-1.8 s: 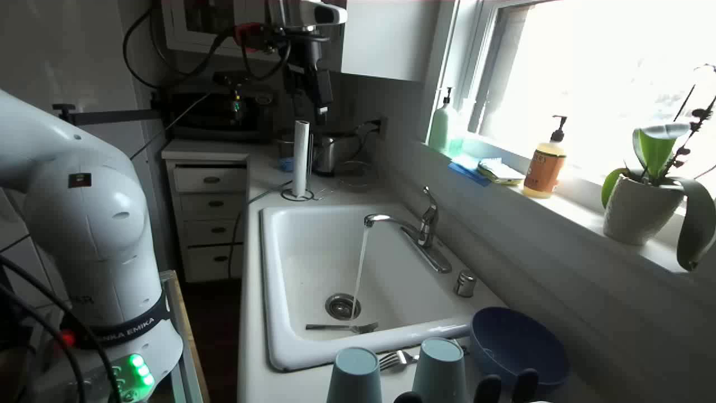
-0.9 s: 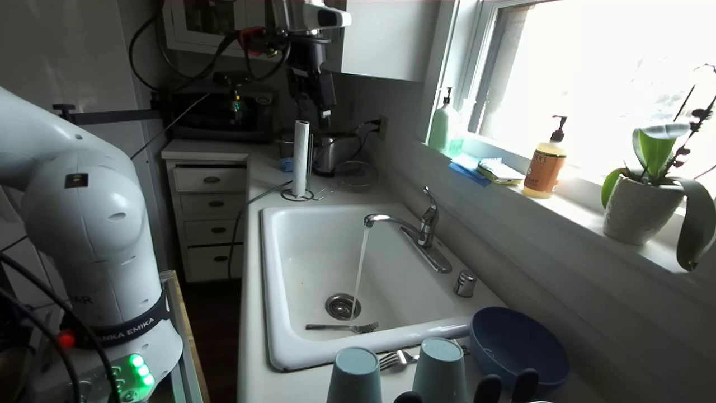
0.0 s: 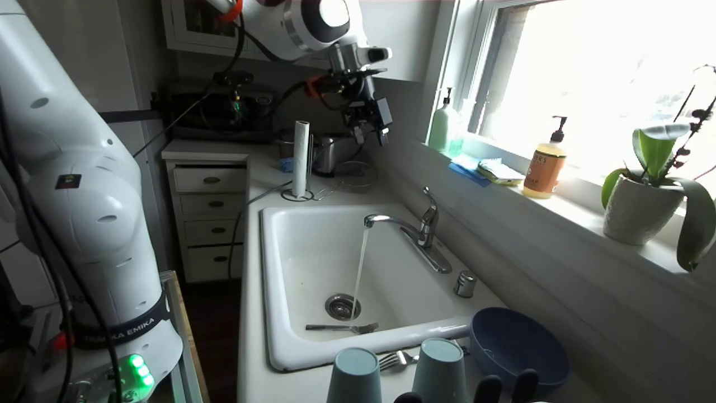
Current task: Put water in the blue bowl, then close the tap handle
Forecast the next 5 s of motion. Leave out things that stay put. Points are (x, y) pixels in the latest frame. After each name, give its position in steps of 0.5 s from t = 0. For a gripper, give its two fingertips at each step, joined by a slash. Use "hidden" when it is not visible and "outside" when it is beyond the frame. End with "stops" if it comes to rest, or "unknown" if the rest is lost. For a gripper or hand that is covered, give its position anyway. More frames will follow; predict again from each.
blue bowl: (519, 350) (519, 350) (519, 350) (519, 350) (519, 350) (519, 350) (519, 350) (519, 350) (519, 350) (514, 343) (508, 335)
gripper: (384, 144)/(362, 143) (393, 147)/(372, 145) (412, 158)/(393, 155) (472, 208)/(447, 201) (505, 262)/(477, 248) (522, 284)/(489, 268) (567, 356)/(518, 327) (575, 387)/(526, 352) outside/(545, 375) (567, 400)/(557, 391) (564, 378)/(560, 375)

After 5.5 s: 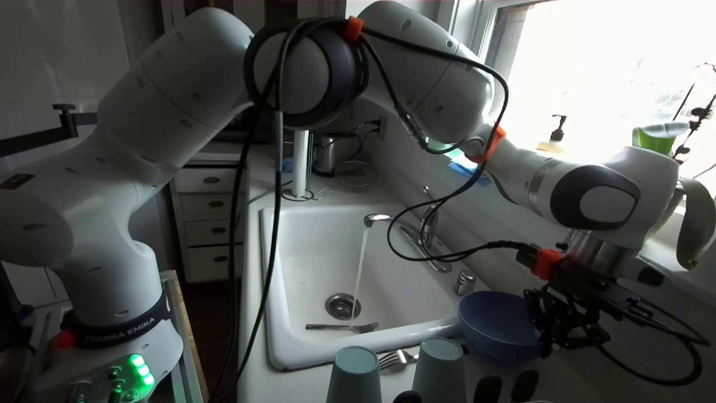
blue bowl: (502, 327) (475, 309) (448, 290) (422, 286) (396, 285) (380, 277) (367, 270) (369, 272) (383, 273) (434, 284) (485, 299)
gripper: (542, 357)/(538, 354) (514, 337)/(510, 334) (480, 315)/(477, 312) (463, 315)/(459, 312) (425, 311)/(423, 309) (399, 301)/(397, 298) (393, 293)/(390, 290) (395, 293)/(393, 291) (411, 293)/(408, 291) (467, 301)/(464, 299) (519, 330)/(516, 326)

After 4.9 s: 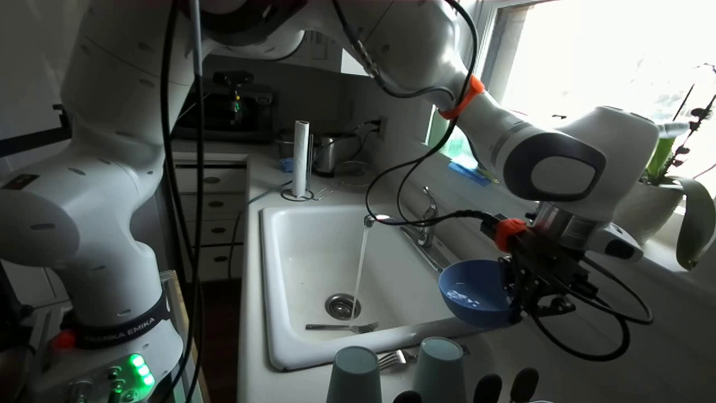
blue bowl: (479, 293) (522, 332) (533, 344) (539, 349) stops
gripper: (514, 324)/(511, 320) (545, 368)/(542, 364) (550, 389)/(546, 381) (562, 386)/(545, 353) (541, 330)/(511, 294) (473, 274)/(445, 247) (439, 234)/(410, 215) (431, 203)/(403, 189) (431, 183)/(415, 178) (424, 182)/(423, 182) (425, 184)/(425, 184)

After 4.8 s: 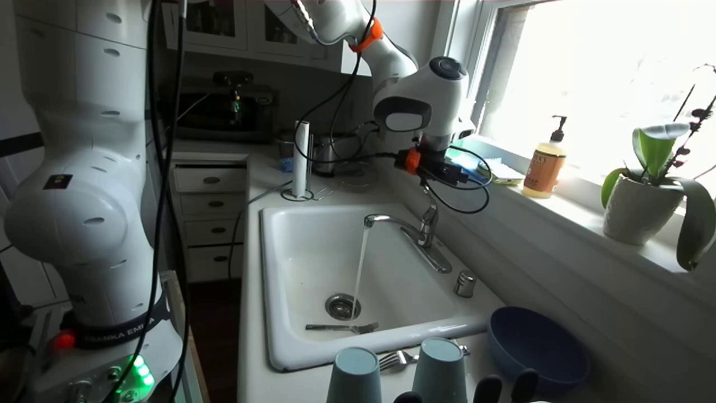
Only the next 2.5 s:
gripper: (423, 184)/(423, 184) (429, 188)/(429, 188) (427, 206)/(427, 206) (426, 211)/(425, 210) (454, 217)/(434, 211) (454, 217)/(417, 201)

